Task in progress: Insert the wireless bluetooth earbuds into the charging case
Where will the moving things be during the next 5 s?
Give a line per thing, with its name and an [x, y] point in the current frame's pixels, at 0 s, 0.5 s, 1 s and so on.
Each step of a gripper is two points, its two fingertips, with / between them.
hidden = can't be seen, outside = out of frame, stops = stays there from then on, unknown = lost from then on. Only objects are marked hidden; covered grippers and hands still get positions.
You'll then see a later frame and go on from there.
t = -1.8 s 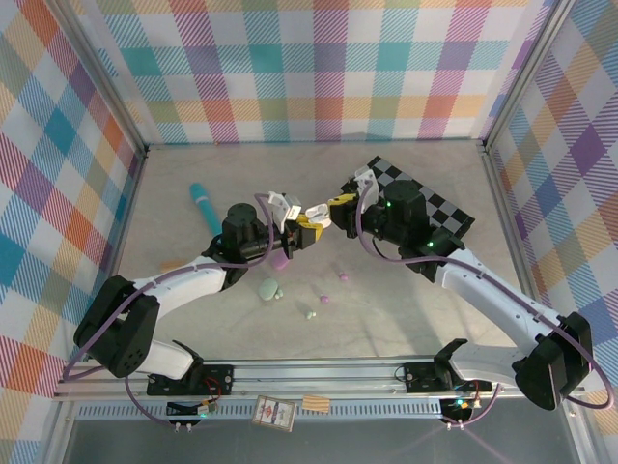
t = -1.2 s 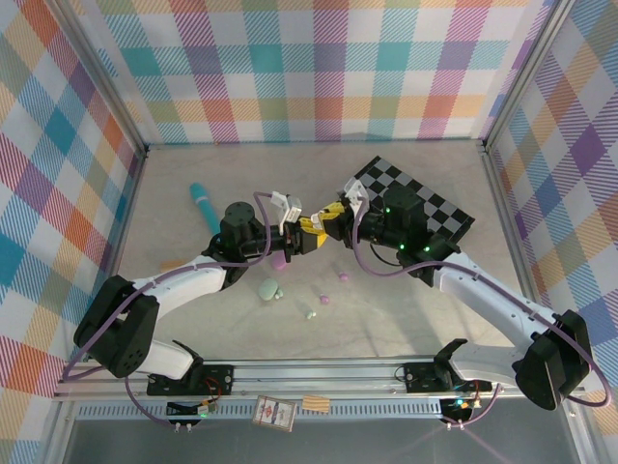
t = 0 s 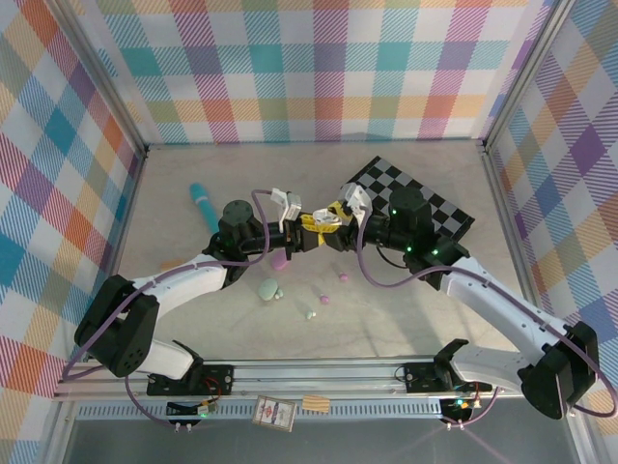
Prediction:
white charging case: [325, 218] [324, 217] [322, 216] [321, 216] [319, 216] [317, 218] [315, 226] [314, 229] [314, 233] [312, 235] [310, 238]
robot's left gripper: [327, 226]/[329, 231] [326, 226]/[327, 231] [324, 225]/[325, 230] [322, 224]/[323, 230] [321, 225]/[323, 230] [319, 226]/[321, 232] [314, 229]/[316, 236] [312, 230]/[314, 237] [313, 238]/[314, 244] [313, 245]/[313, 252] [312, 246]/[313, 252]
robot's right gripper: [318, 228]/[328, 210] [320, 228]/[339, 200] [317, 220]/[339, 195] [316, 222]/[338, 198] [316, 221]/[338, 198] [320, 215]/[343, 195] [317, 194]/[342, 185] [320, 215]/[345, 208] [333, 247]/[344, 219] [324, 254]/[321, 225] [321, 250]/[320, 240]

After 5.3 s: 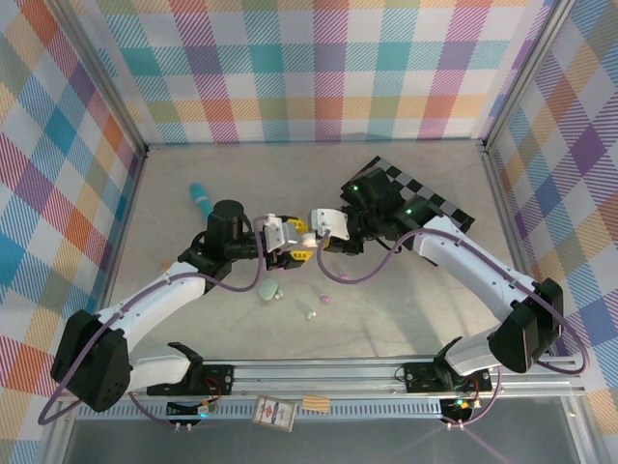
white charging case: [309, 240] [318, 216] stops
purple charging case: [280, 260] [280, 260] [280, 260] hidden hidden hidden [299, 237] [313, 230] [316, 232] [320, 221] [320, 212]
robot's left gripper: [309, 232]/[312, 253] [279, 218]/[300, 250] [257, 228]/[286, 248] [262, 240]/[290, 256] [267, 257]/[284, 267] [273, 261]/[282, 267] [292, 242]/[299, 249] [309, 232]/[314, 240] [312, 234]/[317, 242] [307, 222]/[320, 243] [304, 205]/[315, 226]
robot's right gripper: [322, 243]/[321, 236] [332, 208]/[336, 205] [318, 220]/[322, 221] [316, 212]/[333, 214] [334, 207]/[353, 207] [336, 204]/[357, 205] [346, 203]/[365, 208] [324, 228]/[336, 235] [320, 229]/[325, 233] [325, 221]/[328, 225] [328, 208]/[328, 211]

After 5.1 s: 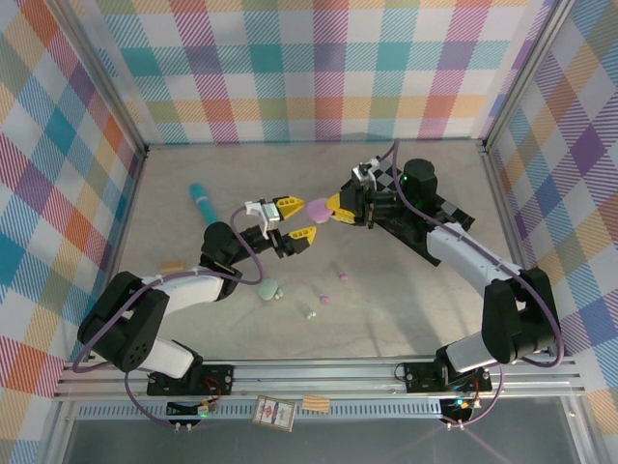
purple charging case: [320, 211] [313, 207] [312, 217] [312, 227] [311, 238] [309, 238] [308, 238] [309, 236] [305, 225] [294, 214] [288, 210]
robot's left gripper: [305, 205]/[316, 227] [311, 204]/[318, 223] [313, 206]/[317, 218] [313, 211]/[317, 223] [312, 235]/[314, 247] [311, 240]/[313, 251] [311, 240]/[313, 251] [312, 241]/[313, 252] [306, 230]/[309, 240] [295, 219]/[299, 229] [289, 214]/[294, 224]
robot's right gripper: [328, 206]/[328, 210] [322, 204]/[321, 208] [319, 205]/[318, 209] [318, 200]/[324, 211] [314, 252]/[323, 224] [314, 245]/[323, 216] [315, 228]/[327, 200] [315, 230]/[328, 200] [354, 211]/[380, 197] [343, 262]/[364, 268] [333, 278]/[348, 286]

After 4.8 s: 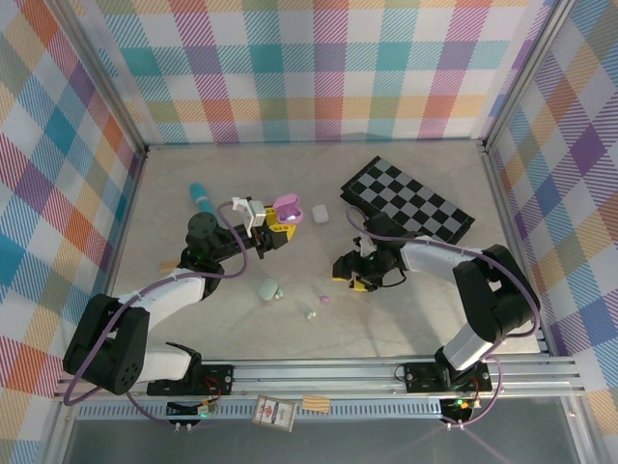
robot's right gripper: [334, 278]/[349, 285] [332, 275]/[346, 284] [331, 261]/[344, 269] [336, 265]/[346, 273] [333, 265]/[342, 272] [331, 263]/[338, 270] [331, 264]/[337, 270] [332, 266]/[337, 271] [332, 268]/[337, 272] [331, 268]/[335, 271] [339, 264]/[344, 266]

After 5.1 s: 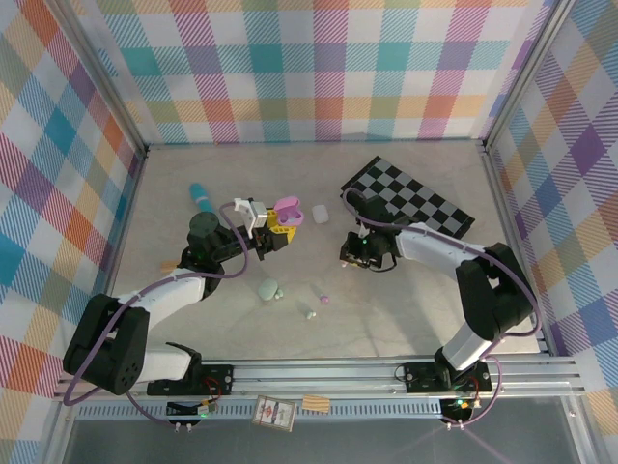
purple charging case: [289, 212] [291, 214] [298, 224] [305, 233] [306, 234] [305, 232] [296, 220] [280, 203] [277, 200] stops
purple earbud: [345, 264] hidden hidden hidden hidden [309, 238] [301, 225] [287, 207] [283, 204] stops
robot's left gripper: [289, 217]/[294, 226] [291, 219]/[296, 229] [300, 226]/[304, 236] [305, 238]/[308, 249] [306, 238]/[308, 248] [306, 239]/[308, 249] [297, 224]/[301, 234] [280, 207]/[286, 215] [277, 205]/[284, 213] stops
robot's right gripper: [343, 259]/[348, 261] [355, 254]/[360, 254] [331, 239]/[335, 238] [312, 227]/[316, 224] [311, 236]/[314, 232] [311, 241]/[317, 234] [327, 241]/[340, 231] [319, 294]/[336, 288] [310, 311]/[325, 307] [315, 299]/[330, 295] [324, 278]/[336, 283]

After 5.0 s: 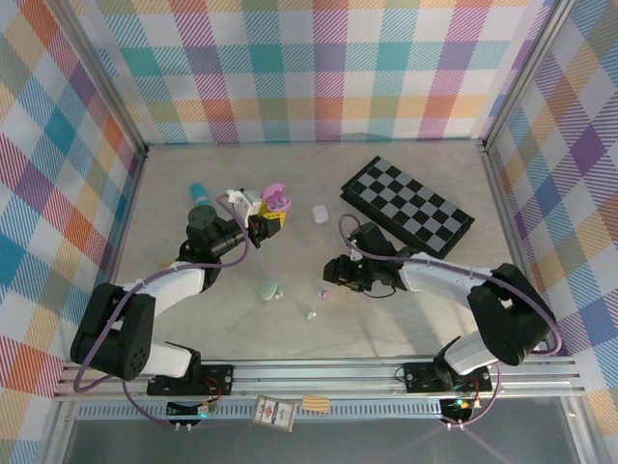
robot's right gripper: [324, 279]/[336, 283] [328, 290]/[336, 298] [326, 291]/[334, 299] [320, 294]/[327, 301] [319, 290]/[325, 296] [319, 287]/[325, 293] [317, 287]/[323, 292] [320, 287]/[324, 290] [320, 285]/[327, 289] [320, 286]/[326, 289] [328, 279]/[333, 281]

